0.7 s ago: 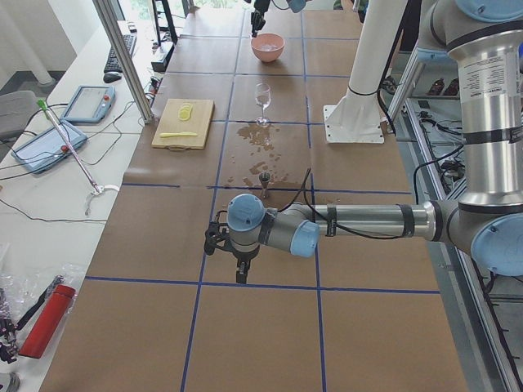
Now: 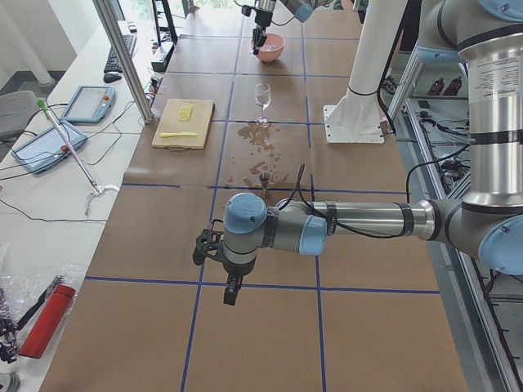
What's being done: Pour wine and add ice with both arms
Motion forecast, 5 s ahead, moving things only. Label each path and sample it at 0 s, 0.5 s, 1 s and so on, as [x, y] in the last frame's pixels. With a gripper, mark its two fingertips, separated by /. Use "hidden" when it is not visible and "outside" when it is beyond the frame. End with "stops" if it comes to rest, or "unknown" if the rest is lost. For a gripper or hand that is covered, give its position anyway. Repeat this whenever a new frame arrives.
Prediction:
clear ice cube: [255, 54] [261, 64] [266, 74] [266, 80] [266, 87] [265, 94] [263, 102] stops
robot's left gripper: [231, 300]/[240, 270] [231, 300]/[240, 270] [231, 300]/[240, 270] [231, 300]/[240, 270] [232, 301]/[240, 271] [233, 300]/[241, 271] [236, 302]/[245, 272] [237, 299]/[245, 269] [246, 283]/[252, 253] stops
robot's right gripper: [255, 55]/[254, 54] [264, 70]/[263, 68] [266, 76]/[265, 74] [264, 83]/[263, 80] [267, 86]/[265, 81] [268, 85]/[264, 74] [248, 63]/[244, 53] [234, 31]/[228, 21] [238, 13]/[231, 5] [255, 6]/outside [263, 5]/outside

